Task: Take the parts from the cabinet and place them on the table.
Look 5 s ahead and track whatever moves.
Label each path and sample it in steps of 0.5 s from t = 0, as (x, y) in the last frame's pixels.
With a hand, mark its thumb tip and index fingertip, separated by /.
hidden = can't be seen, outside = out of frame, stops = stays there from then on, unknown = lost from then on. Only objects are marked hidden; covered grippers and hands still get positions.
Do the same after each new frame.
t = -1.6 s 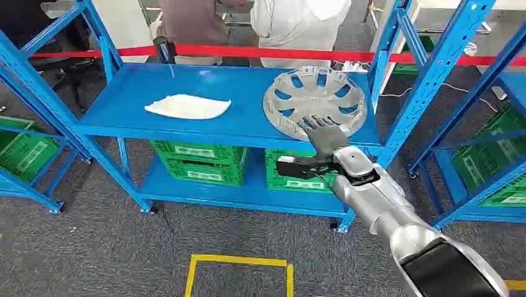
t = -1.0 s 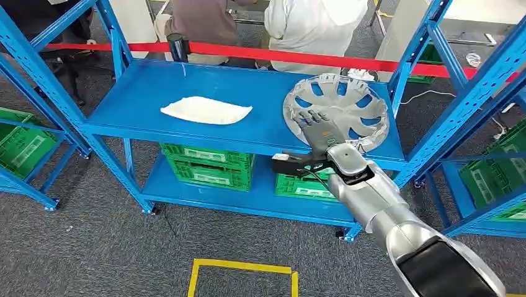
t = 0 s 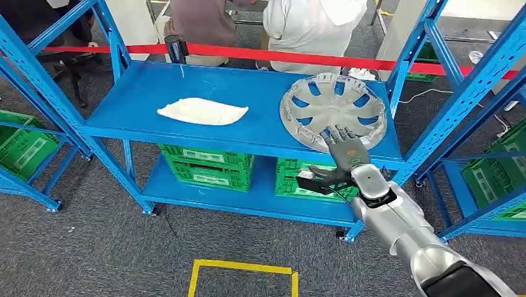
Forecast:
silver wheel hubcap: (333, 113) (326, 118) (325, 126) (330, 136) (325, 136) (327, 137) (327, 138) (325, 139) (316, 121) (289, 124) (271, 140)
white curved plastic cover: (202, 112) (191, 119) (186, 127) (188, 135) (181, 137) (183, 137) (185, 137) (186, 136) (185, 137) (181, 139) (180, 142)
right robot hand: (325, 148)/(321, 133) (323, 149)/(318, 134) (322, 151)/(317, 136) (321, 154)/(317, 138) (322, 159)/(319, 142) (323, 167)/(322, 153) (323, 171)/(324, 160) (325, 171)/(325, 161) (312, 118)/(312, 104) (298, 63)/(298, 49) (269, 55)/(264, 35)

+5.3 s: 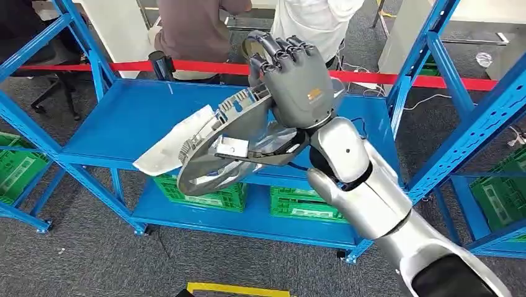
silver wheel hubcap: (260, 136) (260, 139) (256, 139) (252, 142) (248, 143) (251, 146) (254, 149) (257, 151) (255, 151) (235, 148) (260, 153)
white curved plastic cover: (178, 142) (179, 144) (181, 146) (183, 146) (187, 145) (184, 137) (184, 125) (193, 108) (206, 92) (207, 74) (208, 61)
right robot hand: (255, 59)/(248, 38) (248, 62)/(242, 40) (245, 61)/(238, 38) (238, 62)/(230, 39) (235, 64)/(227, 41) (232, 68)/(223, 46) (230, 71)/(221, 48) (231, 70)/(222, 47) (233, 67)/(224, 44) (223, 68)/(215, 47) (225, 68)/(219, 47)

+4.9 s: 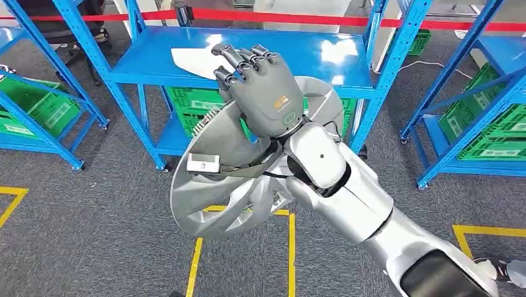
silver wheel hubcap: (257, 156) (271, 140) (284, 124) (299, 114) (316, 113) (325, 113) (329, 115) (327, 115) (336, 113) (316, 106) (336, 109)
white curved plastic cover: (206, 63) (216, 51) (227, 38) (233, 27) (233, 18) (255, 14) (292, 12) (337, 12) (392, 20) (461, 37) (512, 50)
right robot hand: (219, 71)/(213, 50) (247, 53)/(242, 33) (275, 35)/(271, 16) (297, 25)/(294, 7) (310, 27)/(306, 10) (320, 30)/(317, 13) (328, 33)/(325, 16) (334, 36)/(331, 20) (330, 30)/(328, 13) (330, 31)/(327, 15) (326, 25)/(325, 7)

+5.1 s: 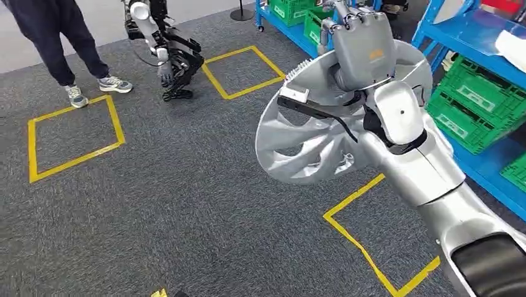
silver wheel hubcap: (343, 111) (316, 103) (324, 108) (319, 107) (330, 111) (311, 95) (328, 103) (314, 91) (342, 102) (332, 95) (317, 90)
right robot hand: (325, 23)/(324, 5) (328, 22)/(326, 5) (324, 21)/(322, 6) (332, 27)/(330, 10) (334, 22)/(332, 5) (336, 23)/(334, 7) (337, 22)/(335, 6) (344, 20)/(342, 5) (342, 19)/(341, 4) (342, 16)/(341, 2) (343, 13)/(342, 0)

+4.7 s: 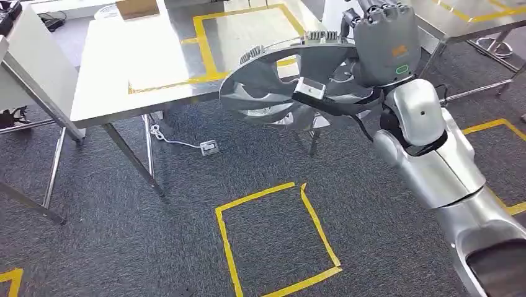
silver wheel hubcap: (311, 84) (322, 93) (333, 102) (335, 104) (323, 99) (338, 96) (321, 97) (320, 105) (330, 109) (325, 107) (332, 84)
right robot hand: (344, 13)/(343, 0) (342, 12)/(341, 0) (340, 12)/(340, 0) (340, 11)/(339, 0) (341, 11)/(341, 0) (340, 12)/(339, 0) (338, 15)/(337, 1) (328, 24)/(327, 10) (329, 36)/(329, 21) (343, 46)/(345, 31) (344, 29)/(347, 13)

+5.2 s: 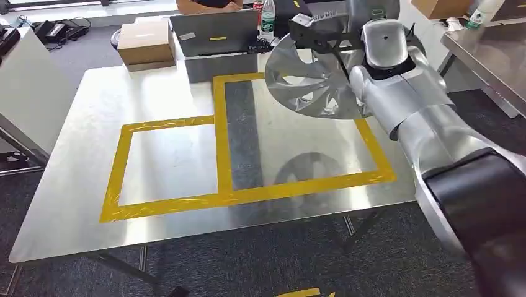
silver wheel hubcap: (337, 68) (324, 81) (326, 86) (323, 80) (311, 75) (298, 67) (302, 84) (300, 82) (297, 73) (289, 78) (288, 98)
right robot hand: (344, 16)/(347, 0) (338, 22)/(340, 2) (334, 28)/(336, 7) (338, 24)/(341, 4) (340, 18)/(344, 0) (340, 17)/(342, 0) (335, 31)/(333, 9) (334, 29)/(333, 6) (334, 21)/(336, 1) stops

